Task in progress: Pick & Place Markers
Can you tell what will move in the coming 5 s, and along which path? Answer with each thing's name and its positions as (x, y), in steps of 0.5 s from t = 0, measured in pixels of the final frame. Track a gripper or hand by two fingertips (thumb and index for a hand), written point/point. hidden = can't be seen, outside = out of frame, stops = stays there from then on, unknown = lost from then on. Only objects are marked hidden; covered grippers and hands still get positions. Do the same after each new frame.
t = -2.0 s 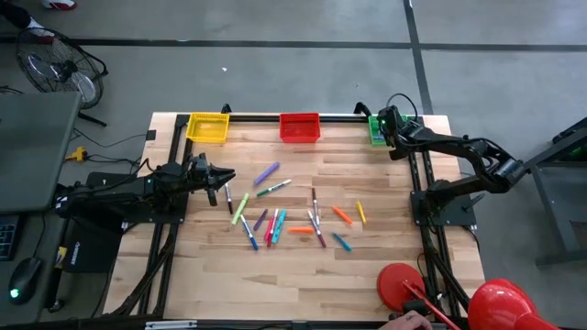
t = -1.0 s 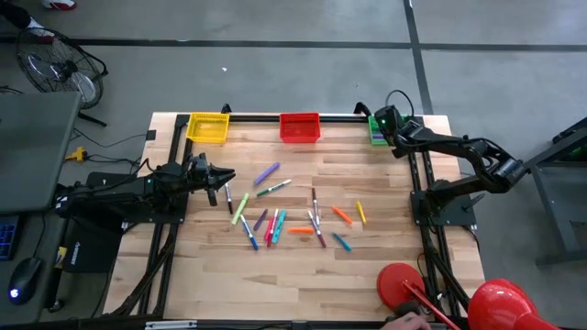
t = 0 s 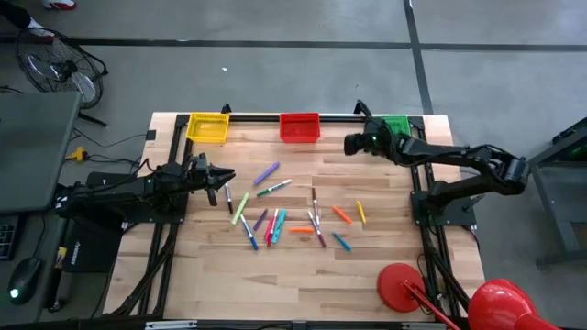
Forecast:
robot's right gripper: (348, 136)/(352, 136) (336, 179)/(339, 177) (352, 205)/(355, 203) (362, 201)/(367, 198) (357, 214)/(365, 209) (360, 219)/(368, 214) (360, 219)/(367, 215) (363, 216)/(367, 213) (363, 214)/(364, 212) (362, 212)/(363, 211) (360, 202)/(360, 201)

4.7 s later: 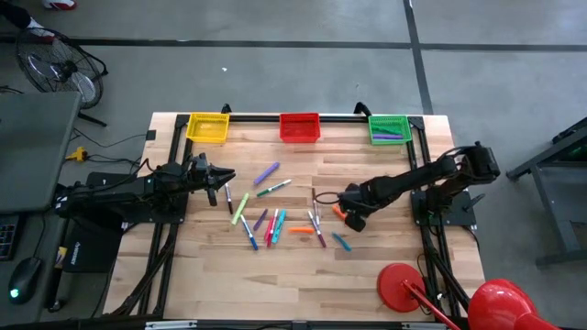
hand on the left: outside outside outside outside (288, 327)/(298, 311) (286, 323)/(296, 298) (287, 318)/(296, 294) (287, 316)/(296, 293) stops
robot's right gripper: (361, 206)/(361, 205) (354, 195)/(354, 194) (333, 163)/(333, 162) (309, 136)/(309, 135) (303, 114)/(303, 113) (305, 116)/(305, 115) (304, 124)/(303, 124) (302, 128)/(302, 126) stops

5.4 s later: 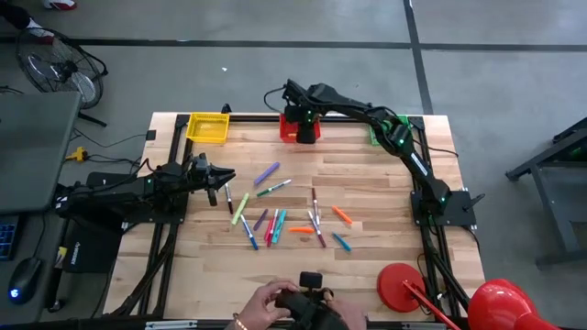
robot's right gripper: (303, 127)/(303, 123) (304, 120)/(306, 115) (317, 139)/(321, 132) (317, 157)/(320, 149) (312, 181)/(316, 173) (312, 203)/(316, 194) (326, 229)/(330, 221) (348, 233)/(352, 226) (347, 241)/(352, 234) (340, 241)/(346, 235) (338, 244)/(344, 238)

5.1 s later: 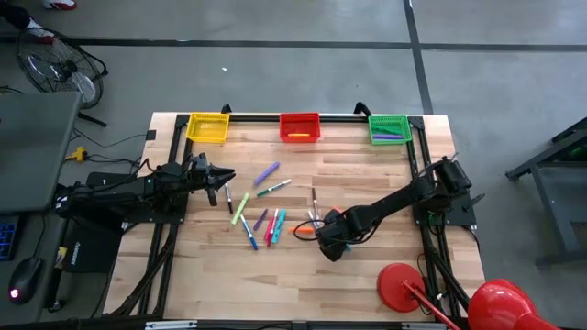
robot's right gripper: (338, 245)/(344, 239) (340, 243)/(344, 239) (340, 240)/(342, 238) (340, 240)/(341, 239) (339, 238)/(339, 238) (337, 234)/(338, 233) (350, 219)/(350, 219) (353, 212)/(353, 212) (329, 179)/(329, 178) (301, 145)/(302, 144) (291, 124)/(291, 123)

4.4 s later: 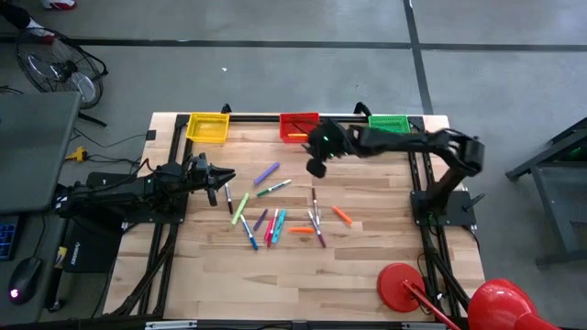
hand on the left: outside outside outside (287, 304)/(298, 294) (284, 301)/(298, 295) (283, 299)/(297, 296) (283, 297)/(296, 294) (282, 299)/(295, 296) (281, 301)/(294, 298) (282, 308)/(294, 306) outside
hand on the right: outside outside outside (324, 304)/(322, 294) (323, 309)/(321, 300) (322, 309)/(319, 301) (322, 309)/(319, 301) (322, 310)/(320, 301) (321, 310)/(320, 301) (323, 318)/(322, 308) outside
robot's right gripper: (307, 150)/(307, 150) (290, 127)/(290, 126) (299, 114)/(299, 112) (298, 116)/(298, 115) (299, 129)/(299, 128) (299, 134)/(299, 133) (299, 137)/(299, 135) (300, 138)/(300, 135) (300, 134)/(301, 129) (296, 129)/(298, 124) (297, 140)/(300, 133)

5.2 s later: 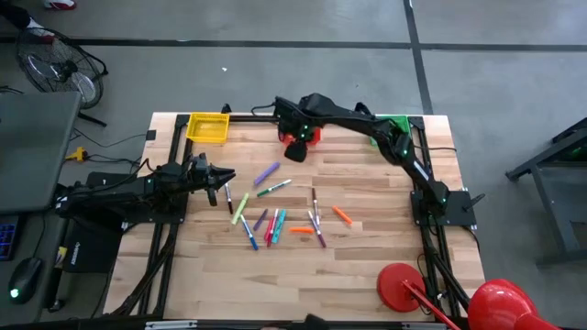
robot's right gripper: (299, 149)/(303, 140) (308, 169)/(313, 158) (305, 188)/(309, 176) (331, 198)/(337, 188) (341, 217)/(348, 208) (338, 220)/(346, 211) (339, 221)/(346, 212) (339, 220)/(345, 213) (340, 218)/(343, 215) stops

